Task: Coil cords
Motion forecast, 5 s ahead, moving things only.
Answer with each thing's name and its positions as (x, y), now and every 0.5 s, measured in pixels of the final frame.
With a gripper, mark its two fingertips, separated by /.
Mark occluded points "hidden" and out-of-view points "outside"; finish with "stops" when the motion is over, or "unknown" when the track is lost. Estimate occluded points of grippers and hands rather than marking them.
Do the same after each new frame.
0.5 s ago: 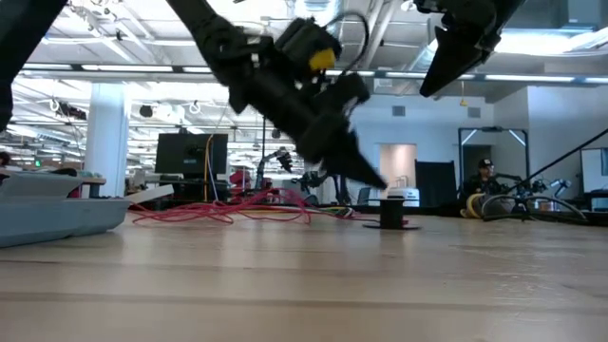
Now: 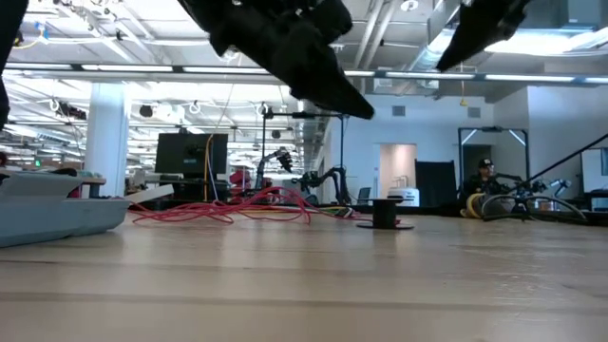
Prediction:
left gripper: (373, 113)/(370, 117) (331, 84)/(327, 87) (288, 54)/(285, 57) (245, 25)/(242, 27) (219, 27)/(216, 19) (189, 41)/(185, 31) (186, 51)/(182, 43) (184, 62)/(179, 54) (175, 68)/(169, 60) (161, 72)/(155, 63) (169, 89)/(164, 82)
right gripper: (441, 71)/(437, 67) (454, 60)/(451, 56) (467, 48)/(465, 45) (481, 37)/(479, 33) (445, 36)/(444, 32) (435, 32)/(434, 28) (446, 44)/(445, 40) (458, 56)/(457, 52) (467, 63)/(466, 59) (472, 65)/(471, 61) (471, 75)/(470, 71)

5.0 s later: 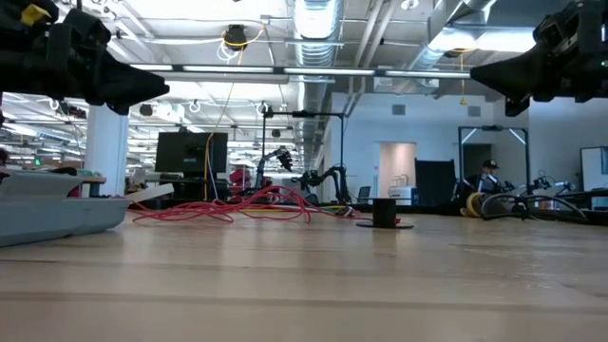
left gripper: (169, 89)/(164, 82) (169, 89)/(165, 84) (168, 89)/(165, 86) (170, 104)/(169, 102) (171, 109)/(169, 107) stops
right gripper: (471, 75)/(470, 71) (475, 80)/(474, 76) (478, 85)/(478, 82) (481, 90)/(481, 87) stops

